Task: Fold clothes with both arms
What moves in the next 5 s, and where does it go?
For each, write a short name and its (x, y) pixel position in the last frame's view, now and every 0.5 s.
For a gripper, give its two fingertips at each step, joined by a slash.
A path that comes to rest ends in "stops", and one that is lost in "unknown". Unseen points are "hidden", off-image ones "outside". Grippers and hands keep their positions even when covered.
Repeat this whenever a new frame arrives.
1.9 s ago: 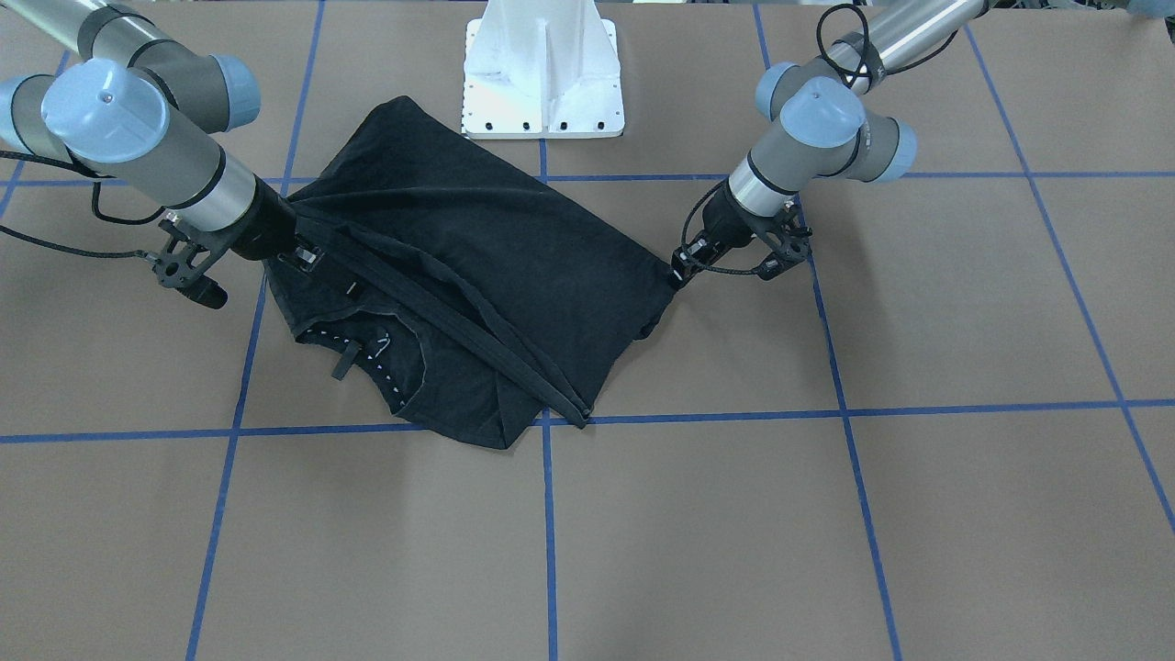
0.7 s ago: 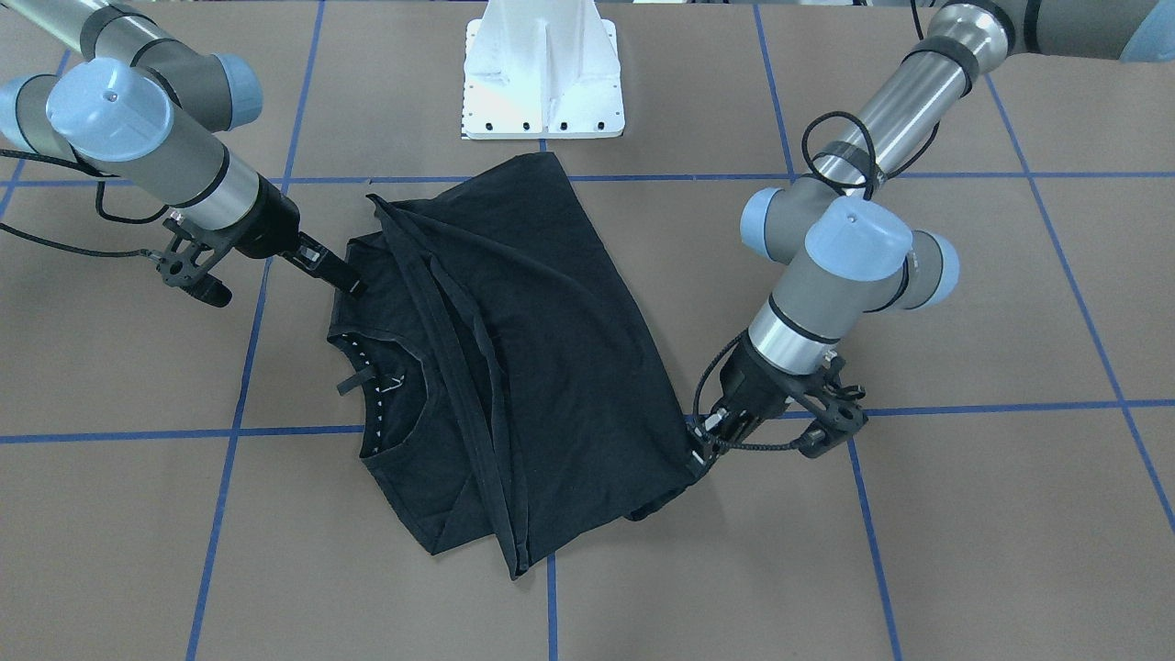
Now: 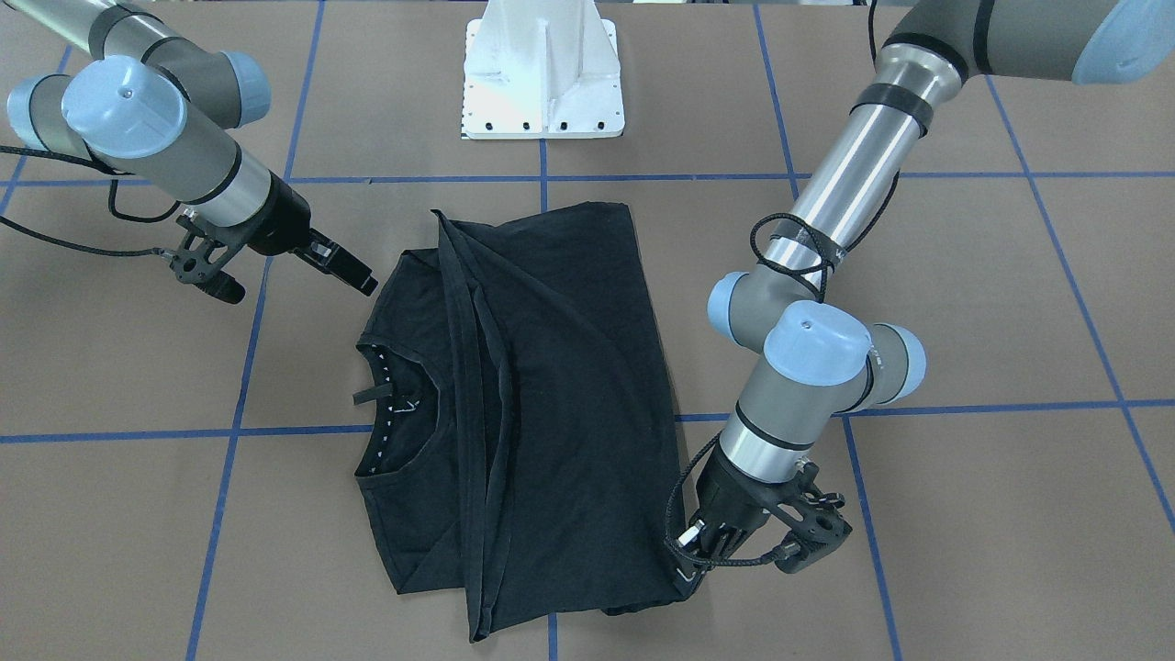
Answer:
robot's left gripper: (684, 589)/(682, 590) (695, 592)/(683, 596) (754, 522)/(706, 530) (782, 467)/(737, 473) (788, 459)/(743, 465) stops
robot's right gripper: (372, 290)/(327, 265) (407, 301)/(360, 281) (468, 282)/(416, 271) (485, 254)/(435, 261) (469, 253)/(440, 263) (464, 254)/(443, 262) (452, 258)/(451, 258) (454, 252)/(454, 252) (462, 242)/(439, 250) stops

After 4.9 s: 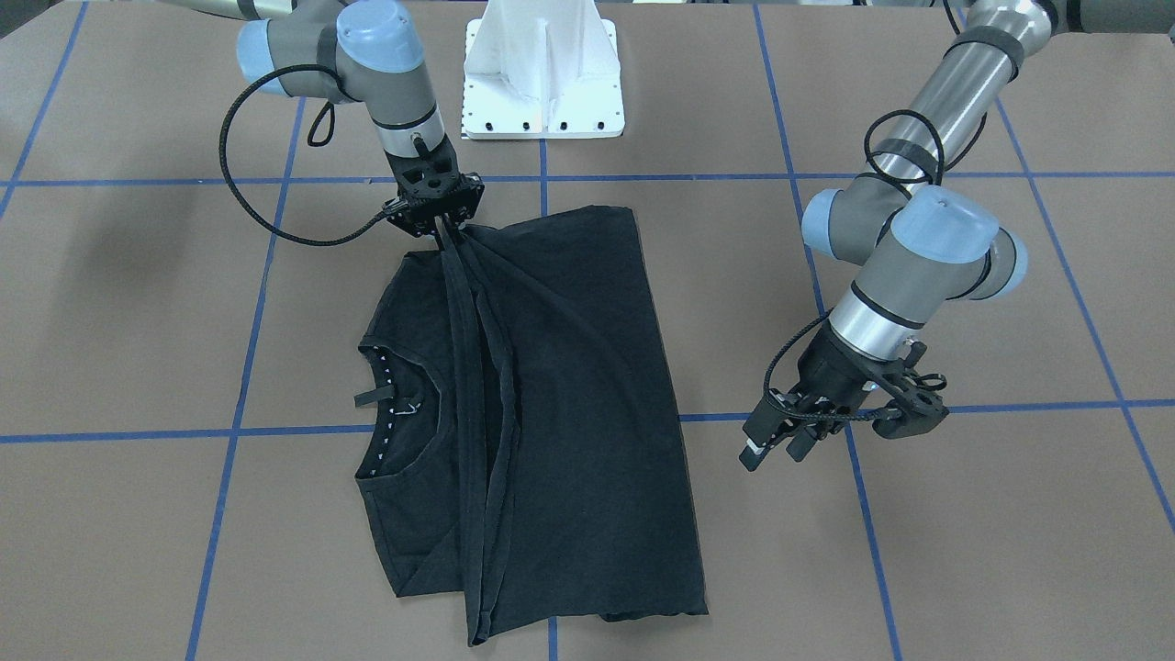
robot's right gripper: (458, 244)/(443, 249) (456, 245)/(443, 250) (449, 248)/(448, 248) (411, 249)/(411, 249) (394, 241)/(394, 242) (411, 232)/(383, 241) (447, 217)/(390, 236) (437, 234)/(423, 240) (442, 242)/(429, 247) (442, 243)/(430, 248) (433, 246)/(433, 246)

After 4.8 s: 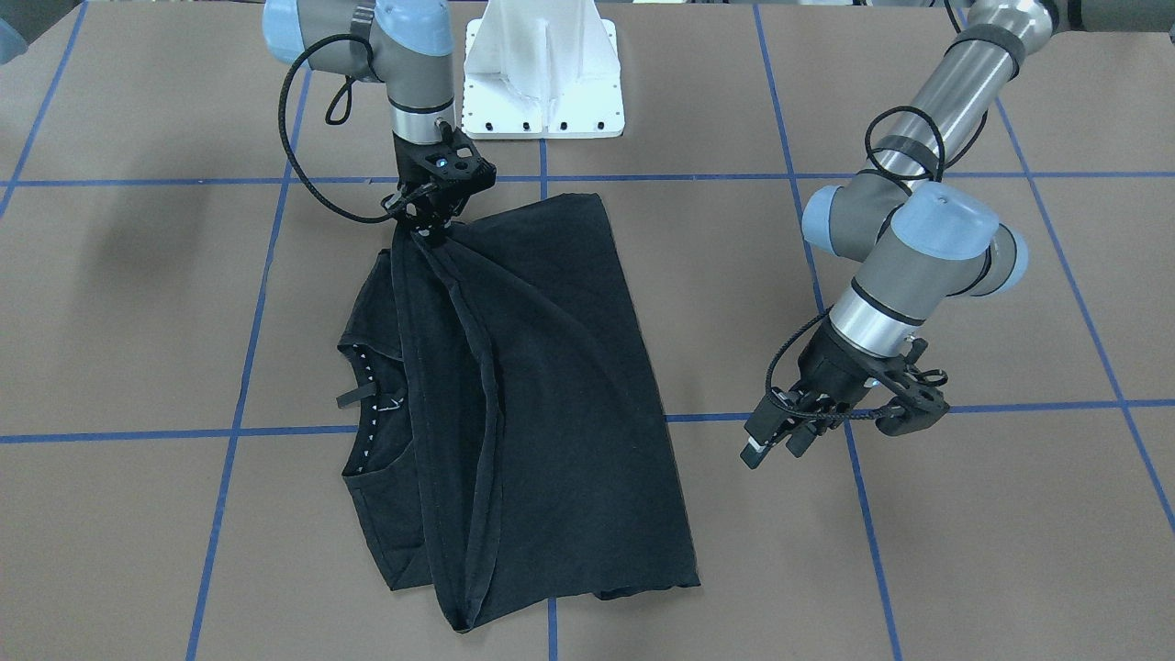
robot's right gripper: (438, 245)/(432, 247) (431, 247)/(431, 247) (436, 247)/(436, 247) (447, 243)/(423, 253) (445, 244)/(423, 252) (433, 249)/(433, 249) (422, 252)/(422, 252) (387, 248)/(387, 248) (384, 241)/(382, 241) (404, 230)/(369, 238) (411, 236)/(378, 232)

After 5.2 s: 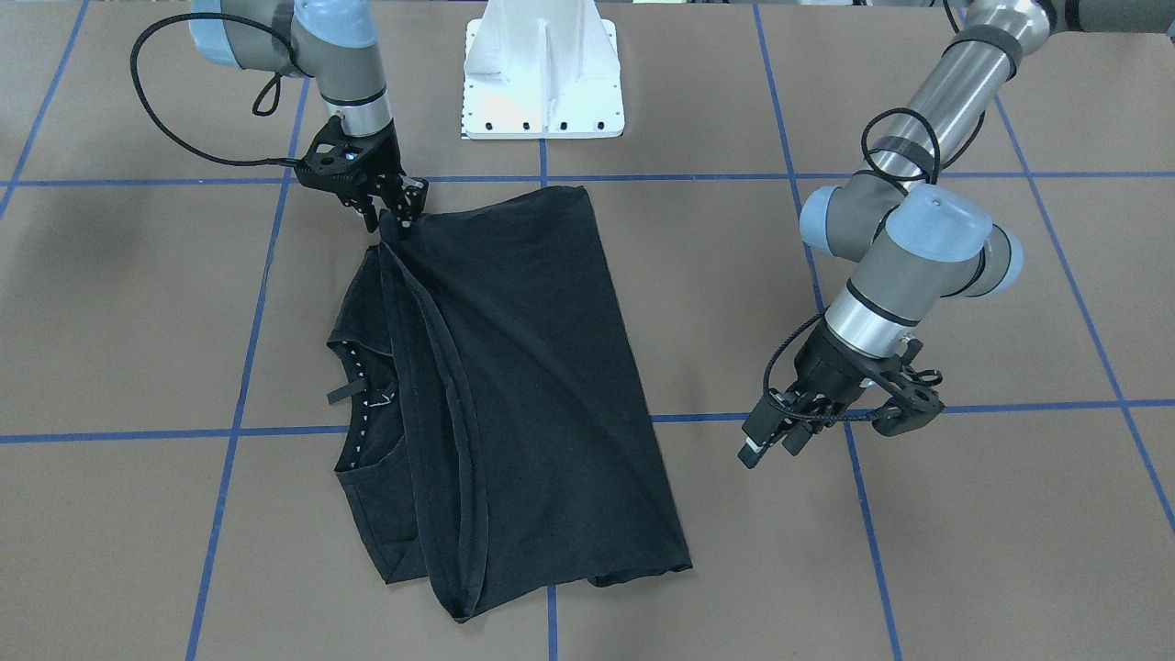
black t-shirt: (505, 398) (505, 398) (505, 398) (505, 398) (505, 398) (504, 398) (501, 395) (499, 393) (495, 389) (491, 383) (488, 380)
robot's left gripper: (787, 453)/(746, 464) (786, 452)/(745, 463) (785, 452)/(744, 462) (784, 451)/(743, 462) (784, 451)/(743, 462) (784, 451)/(743, 462) (783, 451)/(742, 461) (779, 443)/(739, 454) (720, 343)/(693, 355) (637, 237)/(612, 252) (611, 195)/(590, 211)
robot's right gripper: (405, 239)/(376, 233) (406, 242)/(376, 234) (404, 245)/(371, 235) (402, 249)/(366, 239) (394, 258)/(362, 248) (395, 261)/(364, 251) (387, 260)/(375, 256) (386, 248)/(383, 247) (387, 230)/(385, 229) (383, 224)/(381, 224) (384, 219)/(382, 219)

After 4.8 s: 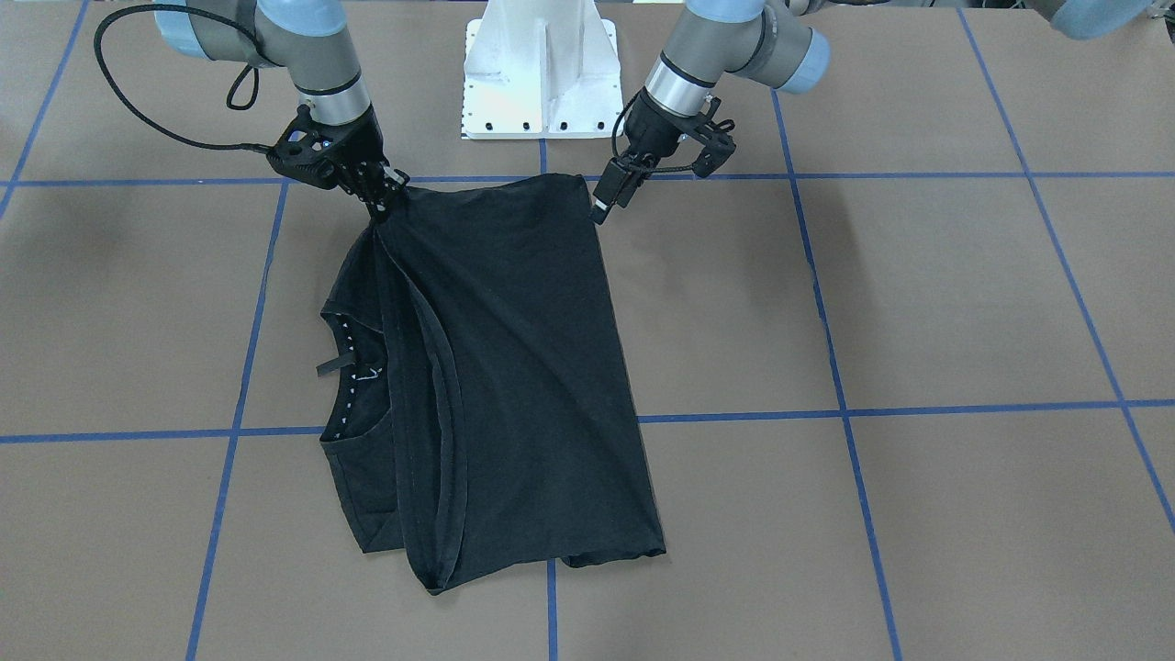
black t-shirt: (488, 380) (488, 380) (488, 380) (488, 380) (488, 380) (488, 379) (489, 355) (490, 332) (491, 314) (493, 328) (496, 342)
robot's left gripper: (616, 207)/(594, 222) (606, 191)/(586, 206) (601, 186)/(581, 200) (594, 183)/(576, 196) (589, 185)/(571, 198) (586, 184)/(570, 196) (576, 190)/(576, 190) (578, 169)/(578, 169) (579, 99)/(578, 100) (587, 118)/(586, 118) (615, 214)/(615, 214)
robot's right gripper: (383, 221)/(381, 220) (385, 218)/(382, 218) (385, 219)/(382, 218) (385, 219)/(382, 218) (385, 219)/(382, 218) (385, 219)/(382, 218) (385, 219)/(382, 218) (386, 213)/(383, 212) (377, 155)/(374, 155) (378, 159)/(376, 158) (385, 247)/(383, 245)

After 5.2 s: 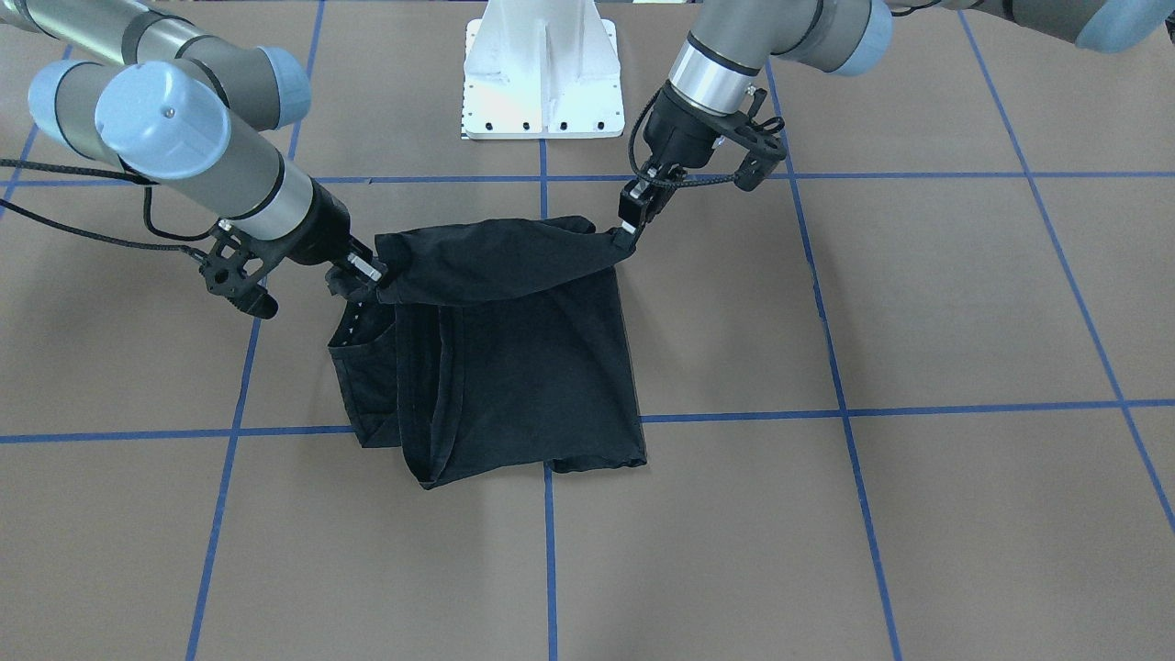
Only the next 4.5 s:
black t-shirt: (497, 349) (494, 367) (498, 381) stops
robot's left gripper: (622, 249)/(621, 250) (627, 325)/(626, 325) (637, 409)/(636, 409) (693, 488)/(668, 513) (739, 475)/(695, 505) (864, 399)/(804, 393) (1086, 362)/(1010, 338) outside outside outside
robot's right gripper: (388, 281)/(386, 280) (393, 330)/(390, 328) (402, 396)/(400, 393) (408, 492)/(371, 460) (365, 508)/(309, 466) (178, 484)/(112, 465) outside outside outside outside

